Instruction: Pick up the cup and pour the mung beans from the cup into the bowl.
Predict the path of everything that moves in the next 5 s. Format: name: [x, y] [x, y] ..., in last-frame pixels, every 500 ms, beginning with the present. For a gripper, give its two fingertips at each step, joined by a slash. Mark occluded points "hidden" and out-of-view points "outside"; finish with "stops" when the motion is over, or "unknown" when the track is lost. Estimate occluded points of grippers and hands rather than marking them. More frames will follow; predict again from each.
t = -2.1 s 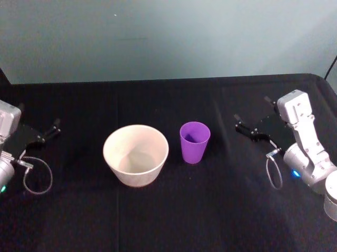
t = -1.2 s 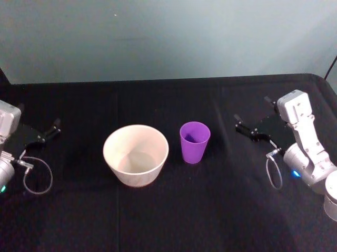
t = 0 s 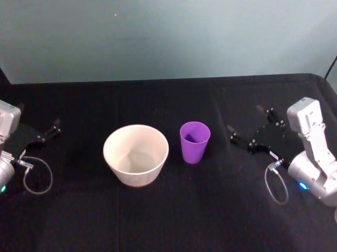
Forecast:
purple cup: [194, 142] [194, 142] [194, 142] [194, 141] [193, 141] [192, 141] [192, 141] [191, 141] [190, 141] [196, 129] [203, 104]
robot's right gripper: [230, 131]/[257, 111] [221, 153]/[245, 132] [201, 160]/[222, 139] [188, 155]/[209, 133] [183, 152]/[204, 130] [182, 150]/[203, 129] [182, 150]/[203, 130] [183, 148]/[201, 131] [184, 147]/[199, 132] [192, 134]/[207, 120] [197, 105]/[214, 91]

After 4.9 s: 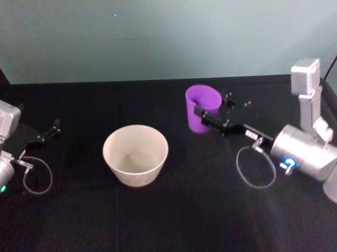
purple cup: [203, 108] [206, 87] stops
robot's right gripper: [197, 110]/[213, 97] [200, 90]/[218, 75] stops

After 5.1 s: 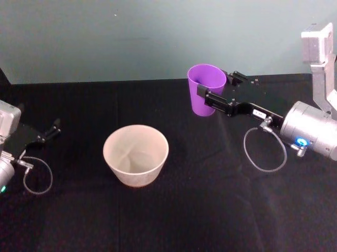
purple cup: [206, 89] [206, 89] [206, 89] [206, 89] [206, 89] [206, 89] [206, 89] [206, 89] [206, 89] [201, 86] [194, 81]
robot's right gripper: [200, 92]/[217, 78] [200, 92]/[217, 78] [200, 92]/[217, 78] [200, 92]/[217, 78] [200, 92]/[217, 78] [200, 92]/[217, 78] [200, 92]/[217, 78] [200, 92]/[217, 78] [200, 92]/[217, 78] [200, 90]/[218, 76] [186, 83]/[203, 69]

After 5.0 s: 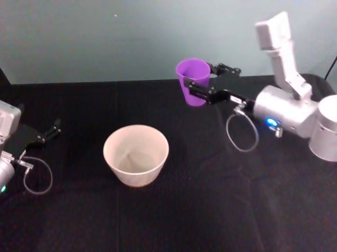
purple cup: [194, 81] [177, 85] [164, 97] [162, 104] [160, 109] [161, 109] [162, 108] [162, 107] [161, 106] [161, 104] [170, 106]
green mung beans: hidden [182, 88] [168, 98] [162, 109] [158, 118] [156, 121] [151, 130] [146, 141] [142, 150] [137, 159] [136, 161]
robot's right gripper: [186, 83]/[203, 69] [171, 98]/[185, 75] [160, 112]/[168, 87] [157, 125]/[158, 102] [158, 127]/[156, 105] [160, 127]/[156, 107] [161, 126]/[156, 107] [161, 125]/[156, 107] [162, 123]/[155, 106] stops

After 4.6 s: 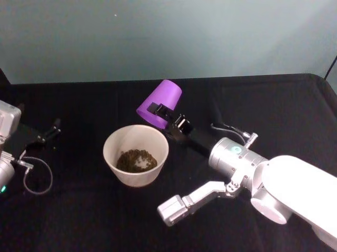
purple cup: [161, 104] [173, 107] [184, 109] [192, 113] [192, 119] [192, 124] [191, 132] [190, 136] [191, 139] stops
robot's right gripper: [160, 122]/[152, 108] [162, 117]/[157, 100] [182, 111]/[193, 87] [187, 122]/[200, 103] [188, 121]/[201, 102] [188, 134]/[200, 115] [187, 137]/[198, 122] [186, 141]/[197, 126] [186, 142]/[197, 127] [185, 145]/[200, 125] [186, 141]/[203, 120]

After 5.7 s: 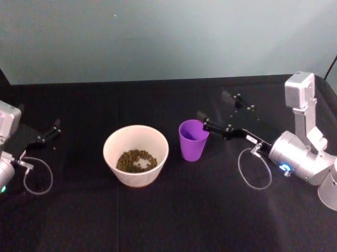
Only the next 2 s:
robot's right gripper: [199, 117]/[223, 97] [225, 113]/[255, 98] [236, 112]/[269, 98] stops

